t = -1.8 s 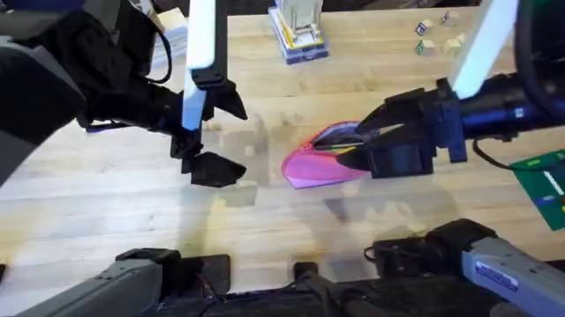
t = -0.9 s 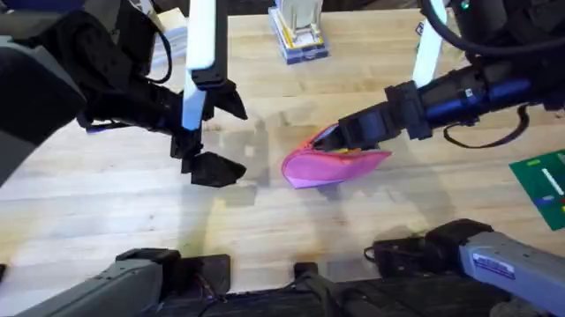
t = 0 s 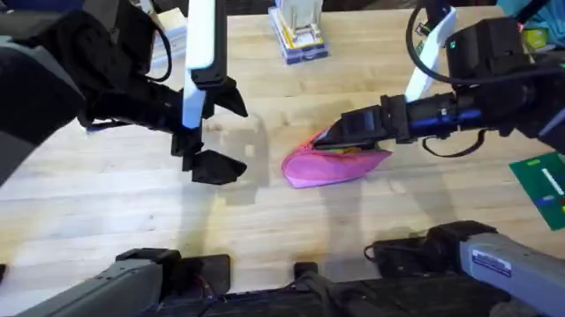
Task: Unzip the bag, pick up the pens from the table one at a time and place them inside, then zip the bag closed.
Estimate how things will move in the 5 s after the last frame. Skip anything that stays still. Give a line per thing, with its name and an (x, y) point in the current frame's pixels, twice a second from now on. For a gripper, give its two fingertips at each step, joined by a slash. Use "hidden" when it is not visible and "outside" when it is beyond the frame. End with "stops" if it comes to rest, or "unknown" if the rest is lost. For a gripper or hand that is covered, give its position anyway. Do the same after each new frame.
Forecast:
robot's right gripper: (327, 134)/(347, 136) (318, 139)/(336, 142) (302, 143)/(320, 147) (287, 147)/(305, 150) (286, 148)/(299, 154) (289, 147)/(301, 150) (290, 145)/(302, 148) (290, 140)/(303, 142) (287, 119)/(299, 122) (301, 125)/(328, 116) (301, 134)/(332, 109)

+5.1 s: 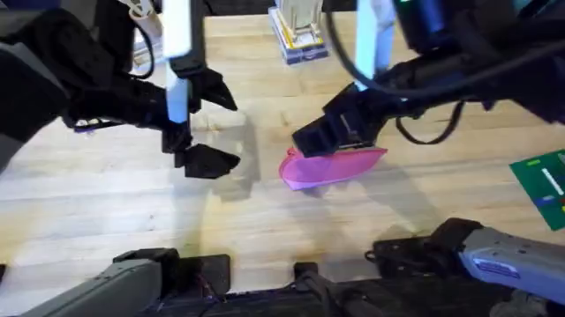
pink zippered pencil pouch: (333, 158) (333, 158) (333, 158) (333, 158) (332, 157) (330, 154) (329, 152) stops
robot's left gripper: (238, 107)/(243, 153) (215, 99)/(226, 143) (215, 99)/(226, 143) (215, 99)/(226, 144) (215, 99)/(226, 143) (215, 99)/(226, 143) (219, 104)/(230, 148) (232, 109)/(241, 143) (270, 119)/(270, 153) (285, 120)/(284, 150) (287, 134)/(287, 134)
robot's right gripper: (296, 138)/(326, 112) (270, 151)/(298, 123) (270, 160)/(296, 135) (276, 162)/(297, 141) (285, 153)/(289, 148) (285, 148)/(285, 148) (283, 120)/(283, 120) (281, 116)/(281, 116) stops

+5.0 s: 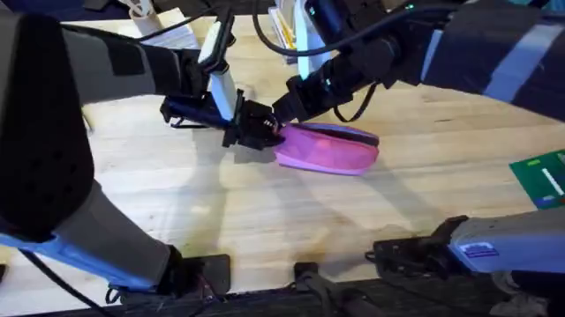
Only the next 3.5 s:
robot's left gripper: (287, 134)/(287, 134) (288, 133)/(288, 133) (290, 134)/(290, 134) (292, 135)/(292, 135) (291, 135)/(291, 136) (290, 137)/(290, 137) (288, 136)/(288, 136) (289, 115)/(287, 150)
robot's right gripper: (280, 117)/(280, 116) (291, 114)/(291, 114) (324, 120)/(324, 119) (370, 112)/(371, 112) (386, 117)/(386, 117) (382, 120)/(399, 124) (384, 104)/(427, 103) (387, 104)/(430, 102)

